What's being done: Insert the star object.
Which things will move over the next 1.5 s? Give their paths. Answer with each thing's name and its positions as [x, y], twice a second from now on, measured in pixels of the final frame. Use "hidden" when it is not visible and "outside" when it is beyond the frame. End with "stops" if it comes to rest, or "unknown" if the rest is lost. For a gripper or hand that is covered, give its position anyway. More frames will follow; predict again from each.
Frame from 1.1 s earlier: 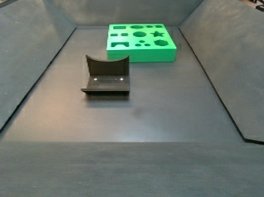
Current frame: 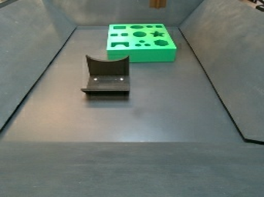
brown star-shaped peg: [158, 2] [157, 7] [155, 14] [157, 19]

